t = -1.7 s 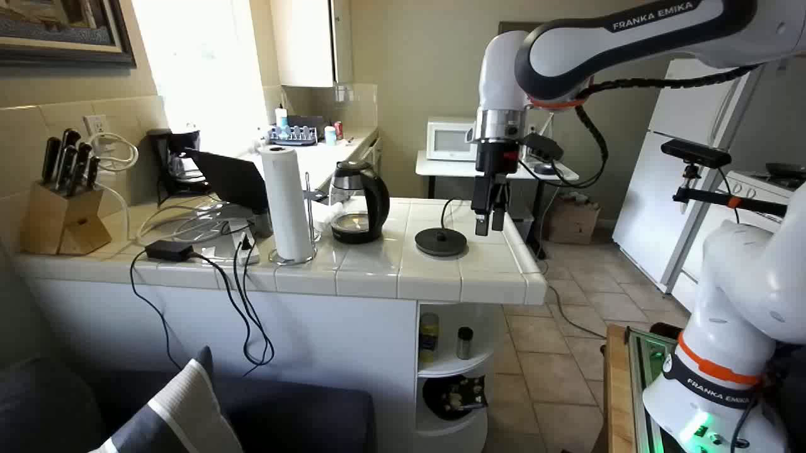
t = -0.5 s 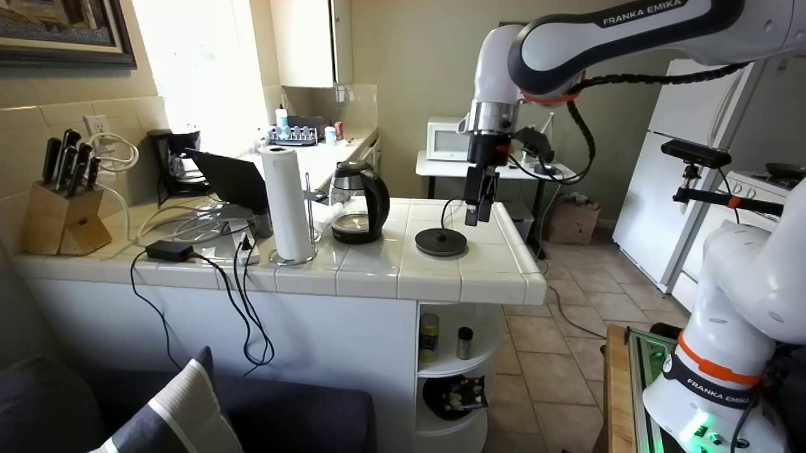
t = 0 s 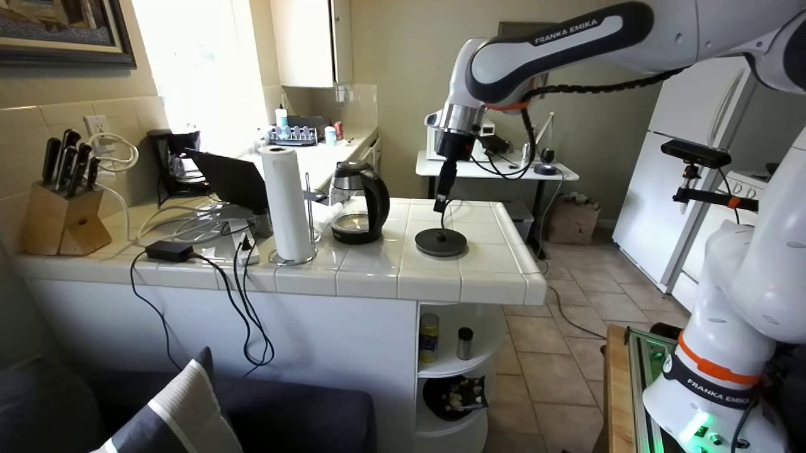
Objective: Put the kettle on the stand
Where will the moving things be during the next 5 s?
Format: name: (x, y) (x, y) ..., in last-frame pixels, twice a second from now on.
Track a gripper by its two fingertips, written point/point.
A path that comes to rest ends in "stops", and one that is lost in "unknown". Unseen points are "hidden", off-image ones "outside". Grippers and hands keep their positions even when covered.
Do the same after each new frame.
gripper: (440, 205)/(438, 211) (415, 195)/(413, 199) (411, 193)/(410, 197) (399, 188)/(396, 190) (388, 193)/(388, 194) (382, 198)/(385, 197) (377, 199)/(382, 195) (376, 197)/(384, 189) (370, 195)/(377, 183) (363, 197)/(368, 182) (359, 198)/(361, 189)

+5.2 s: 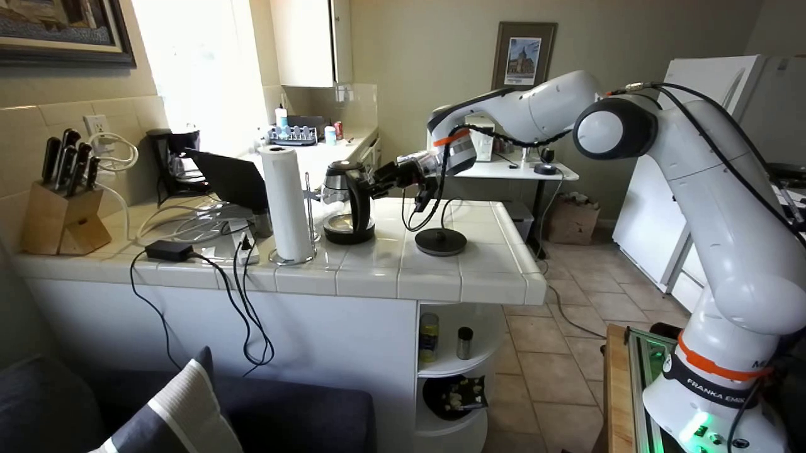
glass electric kettle: (349, 203) (352, 202) (360, 200) (368, 197) (381, 180) (403, 176) (427, 182) (431, 184) (432, 191) (432, 198) (432, 199)
gripper: (359, 198)/(361, 189) (363, 194)/(366, 185) (372, 180)/(376, 171) (380, 180)/(384, 171) (395, 164)/(402, 156) (419, 160)/(426, 152) (438, 169)/(443, 162) (440, 170)/(444, 164) (439, 177)/(442, 170) (437, 183)/(440, 176) (436, 185)/(438, 178)

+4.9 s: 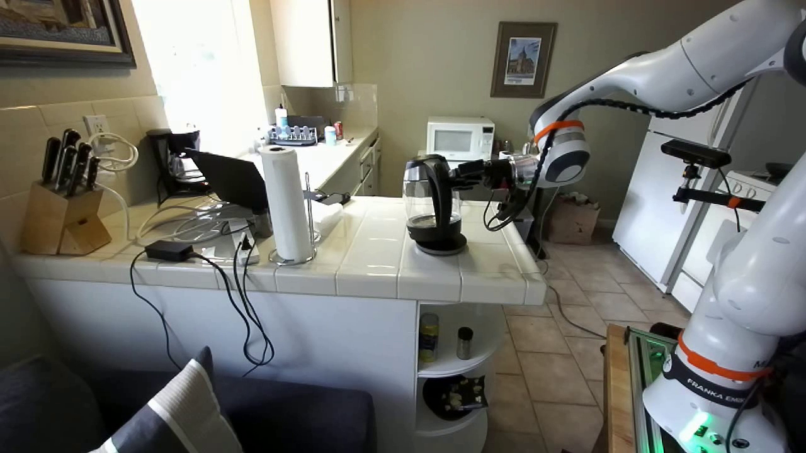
glass electric kettle: (432, 199) (433, 199) (430, 200) (412, 206) stops
gripper: (437, 184)/(439, 177) (437, 186)/(438, 179) (436, 188)/(437, 182) (435, 197)/(436, 192) (438, 189)/(439, 183) (440, 181)/(442, 174) (454, 182)/(454, 169) (449, 181)/(445, 167) (446, 187)/(442, 174) (442, 201)/(439, 191) (440, 207)/(438, 199)

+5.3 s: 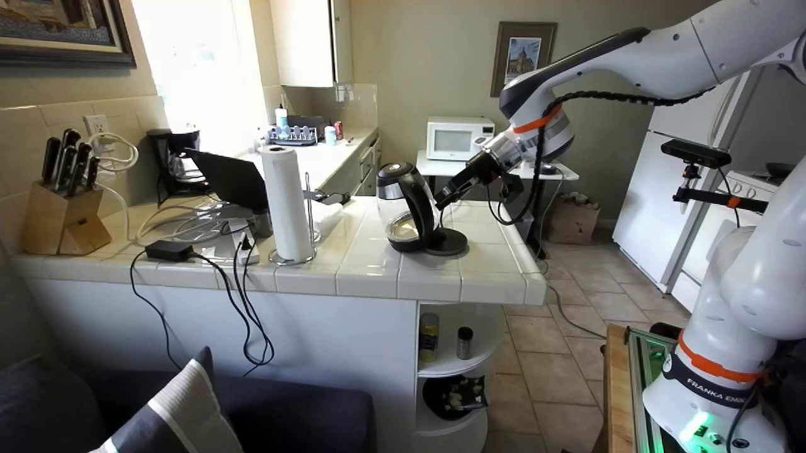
glass electric kettle: (407, 208) (407, 208) (406, 207) (406, 207) (405, 206) (407, 206) (408, 206) (414, 196) (424, 180) (436, 174) (444, 173)
gripper: (438, 208)/(436, 202) (429, 210)/(430, 204) (423, 215)/(425, 210) (415, 217)/(416, 214) (412, 209)/(413, 207) (411, 196)/(411, 196) (410, 186)/(410, 186) (417, 172)/(417, 172) (427, 156)/(427, 156) (438, 154)/(438, 154) (439, 156)/(439, 156)

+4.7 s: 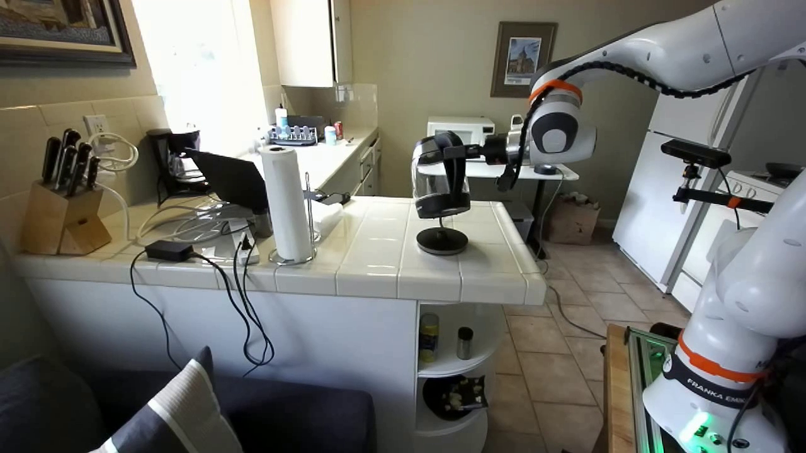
glass electric kettle: (441, 174) (446, 172) (451, 171) (446, 172) (447, 179) (455, 180) (451, 183) (446, 187) (441, 190) (437, 192) (434, 194)
gripper: (439, 155)/(439, 155) (442, 155)/(442, 155) (447, 154)/(447, 154) (440, 157)/(440, 157) (441, 162)/(441, 162) (451, 165)/(451, 165) (449, 162)/(449, 162) (438, 168)/(438, 168) (437, 175)/(437, 175) stops

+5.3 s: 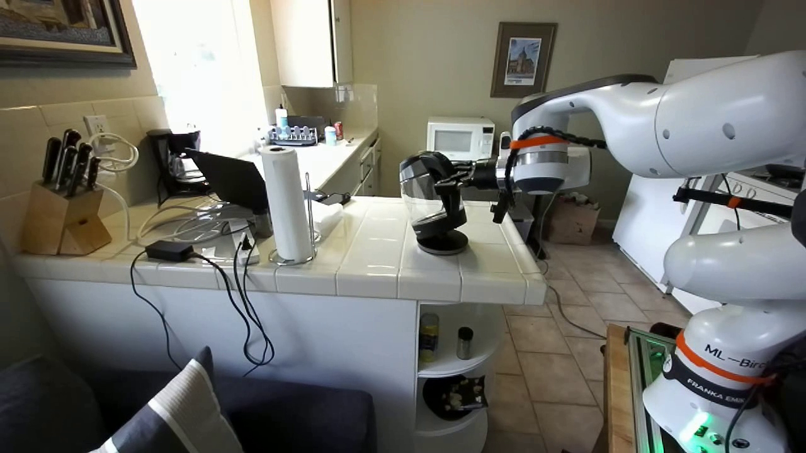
glass electric kettle: (432, 195) (426, 201) (421, 208) (429, 208) (437, 207) (444, 204) stops
gripper: (432, 180)/(432, 180) (440, 193)/(440, 193) (442, 204)/(442, 204) (452, 200)/(452, 200) (463, 189)/(463, 189) (471, 186)/(471, 186) (474, 185)/(474, 185) (478, 189)/(478, 189) (479, 190)/(479, 190) stops

